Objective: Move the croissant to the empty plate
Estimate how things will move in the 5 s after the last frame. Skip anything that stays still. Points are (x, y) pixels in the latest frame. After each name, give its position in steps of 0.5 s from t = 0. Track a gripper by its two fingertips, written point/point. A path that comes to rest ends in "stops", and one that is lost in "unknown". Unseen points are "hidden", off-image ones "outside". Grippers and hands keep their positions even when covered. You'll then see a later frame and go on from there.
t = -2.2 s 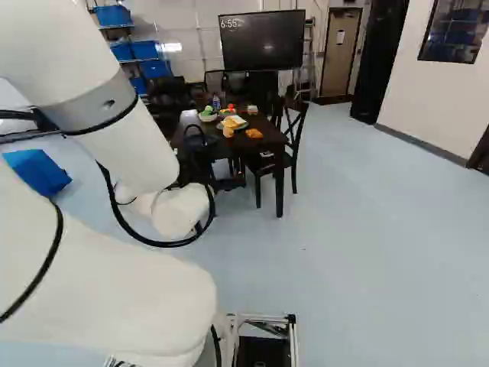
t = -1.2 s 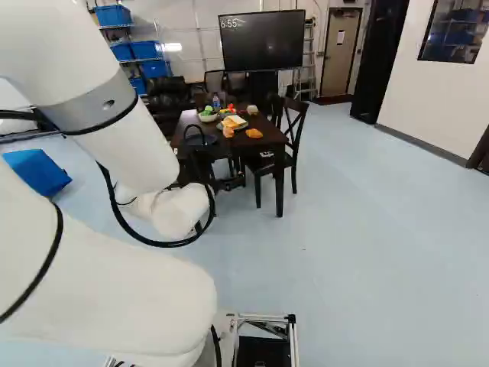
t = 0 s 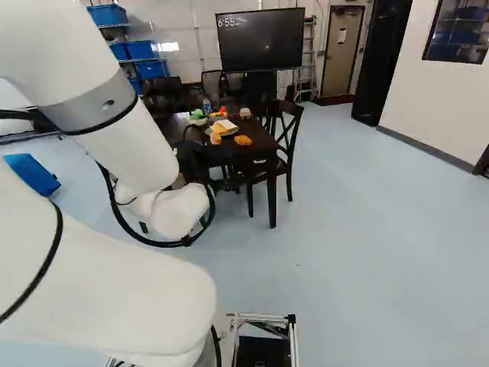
golden croissant: (243, 140) (231, 147) (244, 157) (258, 166) (259, 172) (255, 177) stops
black gripper with red fingertips: (202, 178)/(241, 173) (202, 178)/(241, 173) (202, 178)/(241, 173) (202, 178)/(241, 173) (202, 178)/(241, 172) (202, 177)/(241, 172) (208, 172)/(246, 167) (215, 167)/(253, 161) (220, 165)/(258, 159) (223, 165)/(261, 160) (227, 166)/(264, 160)

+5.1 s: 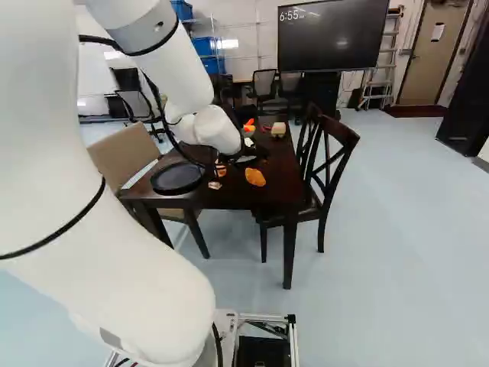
black gripper with red fingertips: (228, 166)/(265, 161) (228, 164)/(266, 158) (228, 163)/(264, 157) (230, 166)/(267, 160) (233, 170)/(269, 164) (236, 173)/(271, 167) (239, 174)/(272, 168) (241, 176)/(271, 170) (243, 178)/(271, 173) (247, 180)/(267, 175) (249, 180)/(266, 175)

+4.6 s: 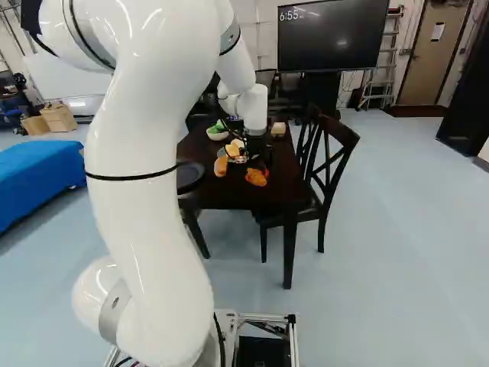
golden croissant: (256, 177) (257, 177) (252, 174) (248, 170) (236, 165) (219, 161) (208, 158) (200, 158) (190, 162) (184, 169) (182, 174)
black gripper with red fingertips: (248, 180)/(267, 175) (249, 180)/(266, 175) (244, 176)/(261, 171) (240, 171)/(256, 167) (228, 167)/(245, 162) (210, 162)/(228, 158) (199, 160)/(217, 155) (191, 160)/(209, 155) (181, 164)/(199, 159) (174, 172)/(192, 166) (171, 176)/(192, 169)

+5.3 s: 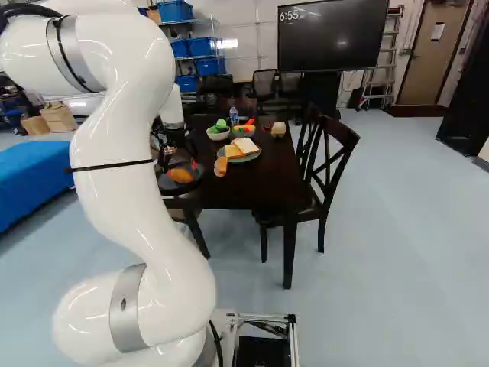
black gripper with red fingertips: (167, 177)/(194, 167) (164, 172)/(194, 163) (162, 168)/(194, 158) (159, 163)/(192, 153) (157, 159)/(191, 150) (159, 160)/(193, 150) (164, 162)/(198, 152) (172, 164)/(206, 154) (181, 165)/(215, 156) (187, 167)/(221, 158) (189, 169)/(226, 161)

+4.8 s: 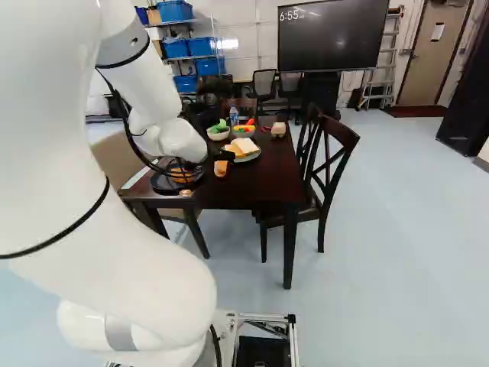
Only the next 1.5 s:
black gripper with red fingertips: (189, 167)/(225, 160) (190, 171)/(227, 164) (193, 175)/(231, 168) (200, 177)/(240, 171)

